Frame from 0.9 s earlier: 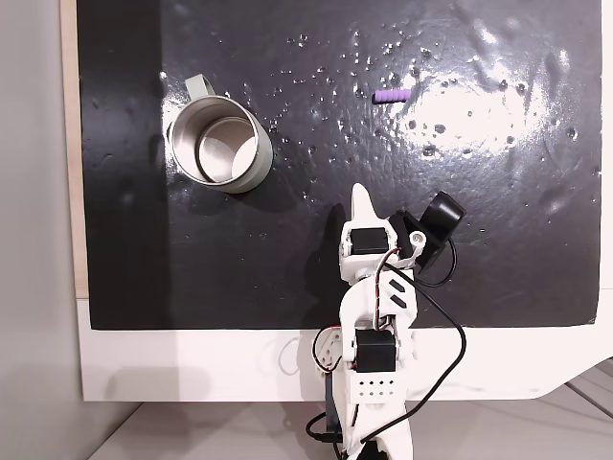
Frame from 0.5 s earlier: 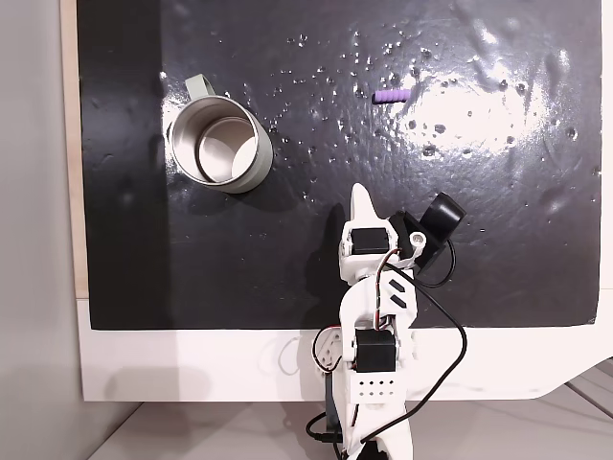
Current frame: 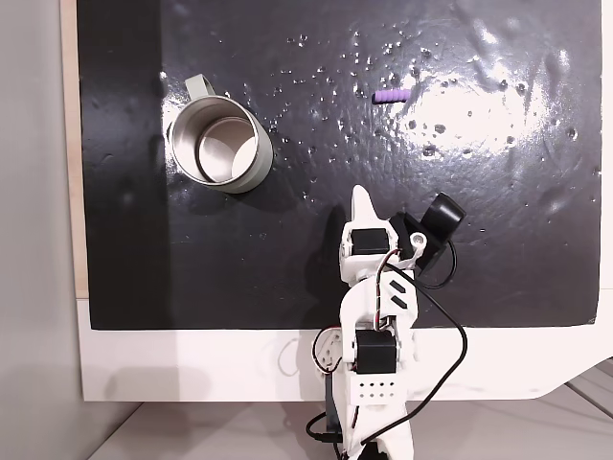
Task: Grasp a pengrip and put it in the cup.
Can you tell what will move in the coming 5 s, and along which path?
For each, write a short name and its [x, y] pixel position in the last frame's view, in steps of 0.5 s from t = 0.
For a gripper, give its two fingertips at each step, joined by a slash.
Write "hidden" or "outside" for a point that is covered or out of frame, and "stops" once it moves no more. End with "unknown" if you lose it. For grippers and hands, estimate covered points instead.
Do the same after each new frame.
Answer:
purple pen grip: [392, 96] [392, 96] [392, 96] [392, 96] [392, 96] [392, 96] [392, 96] [392, 96] [391, 96] [371, 101] [323, 118]
gripper: [368, 191]/[368, 191] [369, 177]/[369, 177] [410, 134]/[410, 134] [439, 73]/[439, 73] [414, 98]/[414, 98] [411, 112]/[409, 67] [408, 105]/[408, 63] [402, 102]/[402, 78] [403, 99]/[403, 97] [403, 117]/[403, 115] [368, 126]/[367, 123]

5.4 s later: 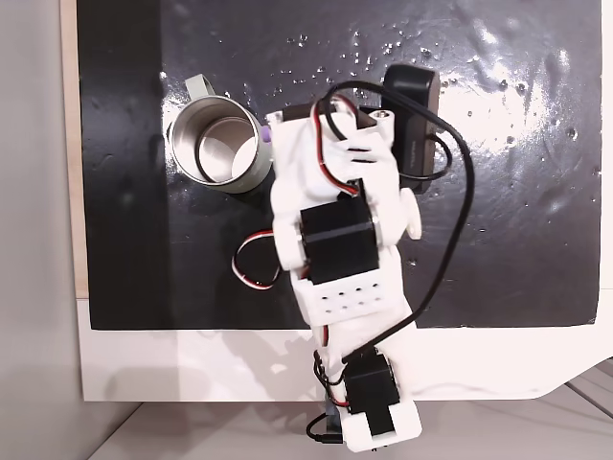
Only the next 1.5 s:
gripper: [297, 128]/[297, 125] [246, 121]/[246, 119] [230, 114]/[226, 103] [230, 115]/[206, 49]

